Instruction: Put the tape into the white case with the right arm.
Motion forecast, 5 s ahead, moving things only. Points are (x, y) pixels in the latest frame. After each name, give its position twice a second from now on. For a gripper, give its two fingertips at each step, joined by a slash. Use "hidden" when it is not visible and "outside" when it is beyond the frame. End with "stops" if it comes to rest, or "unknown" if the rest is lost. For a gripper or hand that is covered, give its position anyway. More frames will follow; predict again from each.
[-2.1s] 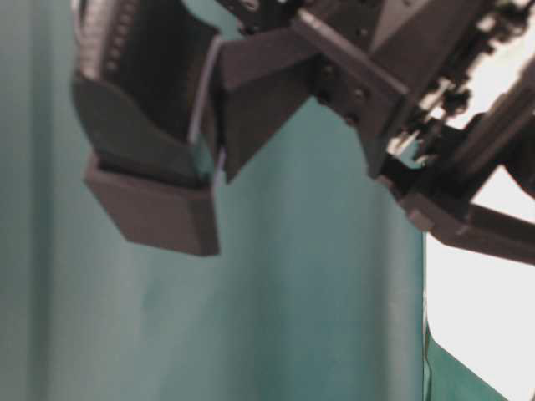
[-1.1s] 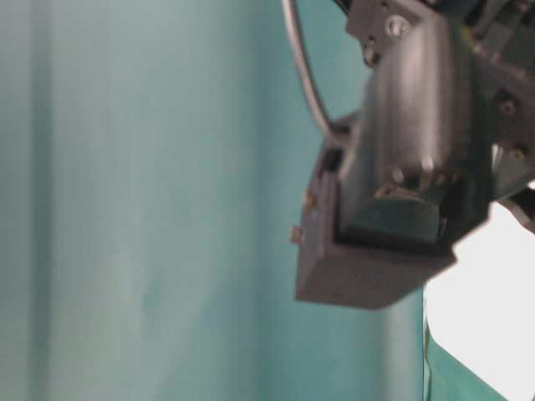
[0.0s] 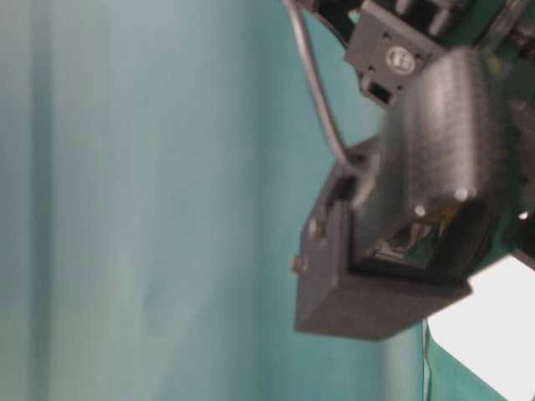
black tape roll: hidden hidden hidden (493, 249) (442, 194) (429, 182) (490, 183) stops
robot's right gripper: outside outside outside (517, 242)/(509, 244) (462, 197)/(457, 197) (445, 186)/(441, 185) (451, 189)/(436, 185) (480, 175)/(441, 167) (472, 30)/(441, 34) outside outside

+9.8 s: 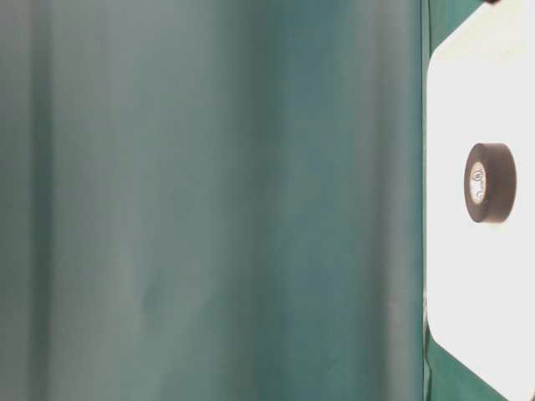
robot's right gripper: outside outside outside outside/(525, 277) (464, 276)/(457, 275) (487, 281)/(462, 278) (514, 257)/(463, 255) (509, 89)/(461, 107) outside outside outside

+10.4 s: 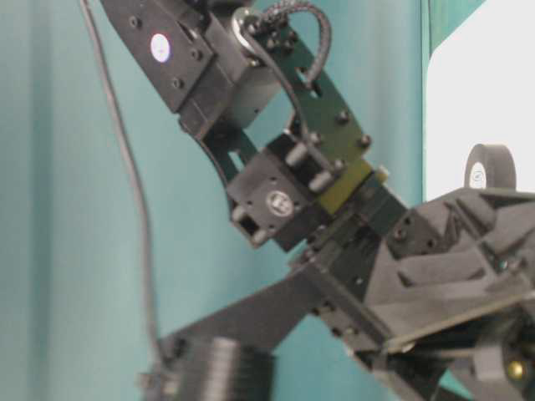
blue tape roll: hidden (483, 347) (440, 305) (440, 285) (487, 276) stops
robot's right gripper: outside (515, 353)/(505, 349) (452, 317)/(446, 312) (444, 299)/(438, 295) (469, 303)/(430, 274) (484, 257)/(443, 235) (475, 119)/(434, 117) outside outside outside outside

